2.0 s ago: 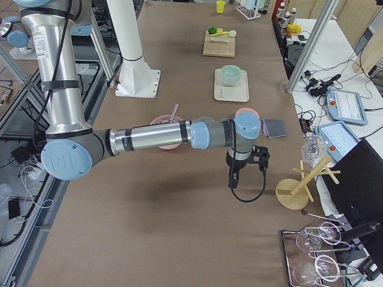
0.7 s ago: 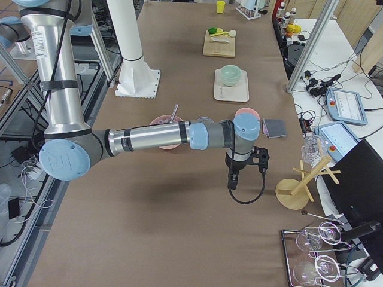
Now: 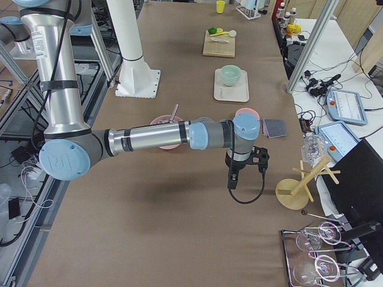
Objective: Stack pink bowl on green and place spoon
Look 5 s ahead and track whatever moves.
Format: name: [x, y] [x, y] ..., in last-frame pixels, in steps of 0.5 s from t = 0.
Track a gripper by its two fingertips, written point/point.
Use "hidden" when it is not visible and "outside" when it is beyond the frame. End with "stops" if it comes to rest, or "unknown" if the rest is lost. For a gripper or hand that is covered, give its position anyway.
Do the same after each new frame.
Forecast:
small pink bowl: [247, 118] [247, 118] [247, 118] [247, 118] [247, 118] [247, 118] [247, 118] [247, 118] [247, 118] [251, 111] [256, 102]
robot's left gripper: outside outside outside outside outside outside outside/[231, 2] outside/[232, 2] outside/[232, 2] outside/[231, 3] [233, 8]/[233, 12]
robot's right gripper: [232, 167]/[231, 186] [232, 165]/[231, 184] [232, 164]/[231, 184] [240, 153]/[241, 172] [247, 124]/[250, 140] [246, 114]/[249, 128] [245, 117]/[247, 130] [246, 118]/[247, 131] [245, 123]/[245, 131] [247, 124]/[247, 124] [253, 112]/[253, 112]

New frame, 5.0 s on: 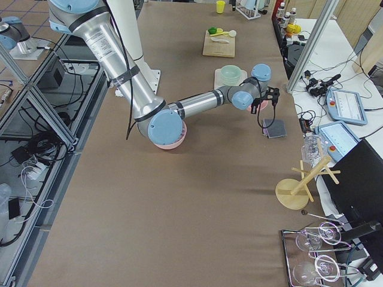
small pink bowl: [256, 102] [259, 94] [262, 85] [262, 85] [262, 84] [261, 84] [261, 82] [256, 77] [244, 69] [237, 67] [232, 69]
white spoon: [220, 40] [220, 40] [220, 40] [220, 40] [220, 40] [220, 40] [219, 36] [222, 33] [227, 30] [230, 31] [231, 33]
robot's left gripper: [233, 8]/[233, 12] [232, 24]/[232, 29] [228, 35]/[228, 40] [224, 39]/[224, 43] [223, 39]/[223, 44] [222, 42]/[222, 44] [221, 41]/[221, 41] [227, 32]/[227, 32] [232, 33]/[233, 33] [234, 36]/[234, 36] [234, 37]/[234, 37]
robot's right gripper: [253, 112]/[253, 112] [257, 101]/[257, 101] [258, 95]/[258, 96] [258, 94]/[258, 95] [258, 94]/[258, 95] [257, 94]/[257, 95] [257, 93]/[257, 94] [256, 83]/[255, 84] [241, 74]/[241, 75] [232, 73]/[232, 73] [231, 73]/[231, 73]

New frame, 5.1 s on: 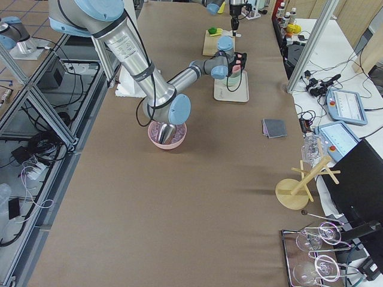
white spoon: [232, 34] [232, 34] [232, 35] [233, 36] hidden hidden hidden [237, 70] stops
robot's left gripper: [234, 37]/[234, 37] [234, 37]/[234, 37] [233, 37]/[234, 37] [236, 37]/[236, 37] [241, 48]/[241, 48] [242, 61]/[242, 61] [241, 64]/[241, 64] [240, 56]/[239, 58] [240, 31]/[240, 36] outside/[236, 8] outside
robot's right gripper: [231, 73]/[231, 74] [231, 74]/[231, 75] [232, 71]/[231, 77] [241, 68]/[239, 81] [249, 71]/[247, 84] [251, 73]/[249, 87] [251, 74]/[249, 88] [255, 78]/[253, 92] [260, 109]/[261, 123] [254, 153]/[260, 169] [240, 180]/[243, 201]

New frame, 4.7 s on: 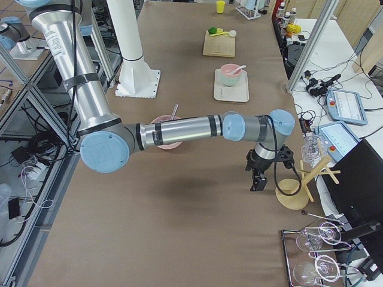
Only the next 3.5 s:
robot's left gripper: outside/[231, 2] outside outside stops
robot's right gripper: [248, 171]/[253, 189] [238, 179]/[240, 200] [237, 178]/[237, 199] stops

